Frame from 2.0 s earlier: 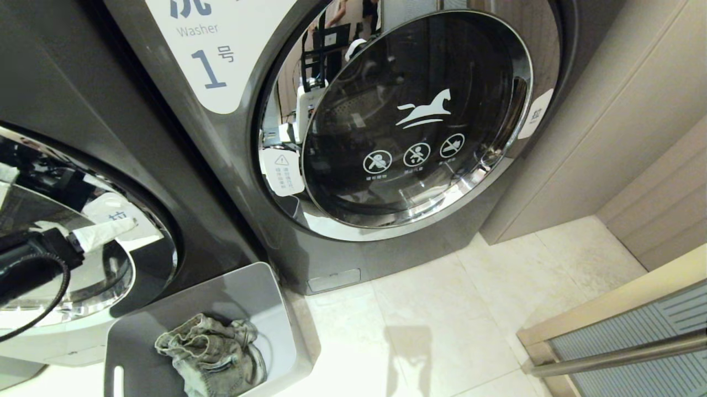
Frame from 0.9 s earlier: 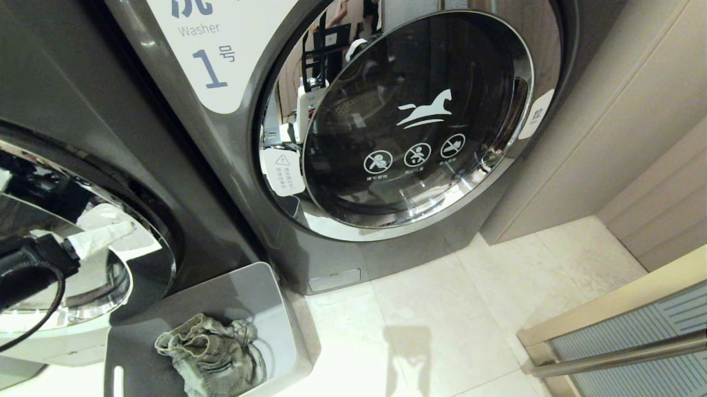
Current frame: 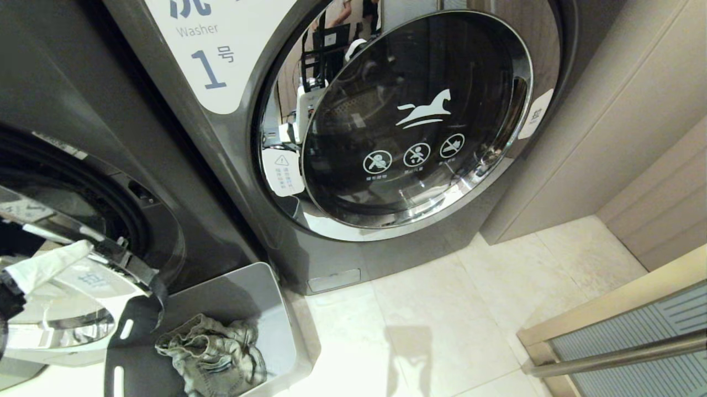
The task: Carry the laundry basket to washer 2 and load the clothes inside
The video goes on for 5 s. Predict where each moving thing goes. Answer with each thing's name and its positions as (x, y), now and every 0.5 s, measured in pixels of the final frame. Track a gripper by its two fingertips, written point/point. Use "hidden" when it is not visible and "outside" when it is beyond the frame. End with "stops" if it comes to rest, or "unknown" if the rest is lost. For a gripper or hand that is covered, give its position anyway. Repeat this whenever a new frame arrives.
round glass washer door: (57, 271) (52, 285) (46, 300) (41, 312) (40, 320) (40, 323) (33, 336) (26, 350) (19, 361) (16, 366) (14, 369)
robot's left gripper: (57, 260)/(86, 246) outside/(41, 280) outside/(12, 291) outside outside outside outside outside outside outside outside

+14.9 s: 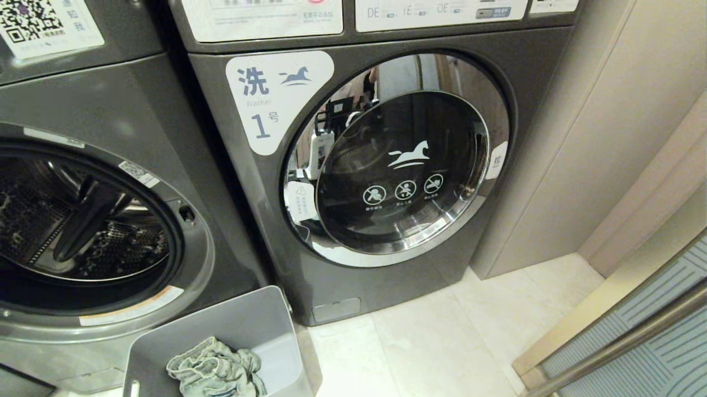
round glass washer door: hidden hidden hidden (42, 249) (47, 243) (59, 240) (76, 241) (96, 242) (118, 242) (128, 241) (123, 234)
grey-green garment: (215, 373) (216, 375) (253, 360) (291, 344) (300, 342) (320, 343) (349, 343) (379, 344) (412, 344) (425, 342) (426, 336)

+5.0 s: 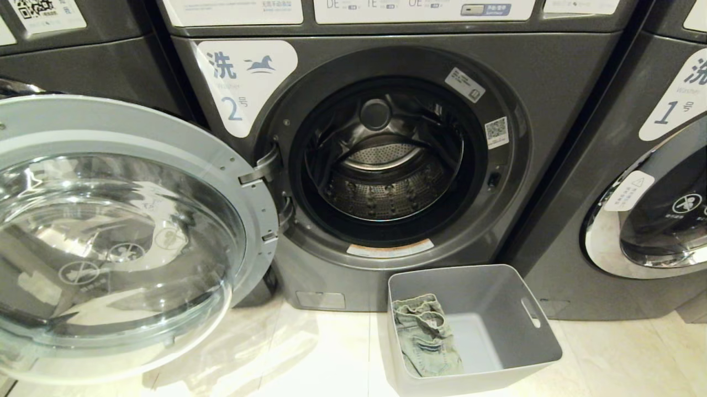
round glass washer door: (123, 234) (113, 221) (108, 214) (102, 210) (93, 206) stops
grey-green garment: (426, 336) (427, 325) (430, 313) (433, 299) (435, 288) stops
robot's right gripper: outside outside outside outside outside outside outside (643, 308)/(645, 307) (582, 328)/(584, 327) (525, 308)/(527, 307) (497, 284)/(499, 283)

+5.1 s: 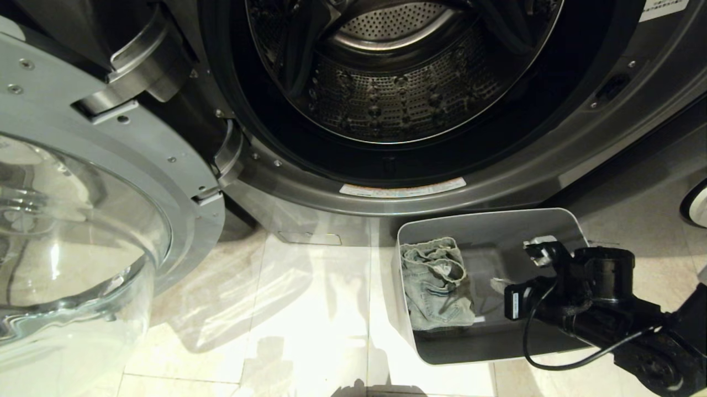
grey-green garment: (436, 285) (436, 285) (436, 285) (436, 285) (436, 285) (436, 284) (436, 284) (436, 284) (437, 288) (446, 287) (456, 285)
robot's right gripper: (495, 281)/(496, 281) (495, 286)/(497, 286) (479, 272)/(481, 272) (461, 262)/(482, 260) (447, 256)/(477, 254) (435, 250)/(467, 248) (429, 252)/(462, 249) (432, 255)/(450, 253) (443, 264)/(446, 264) (458, 268)/(461, 268) (477, 269)/(481, 269)

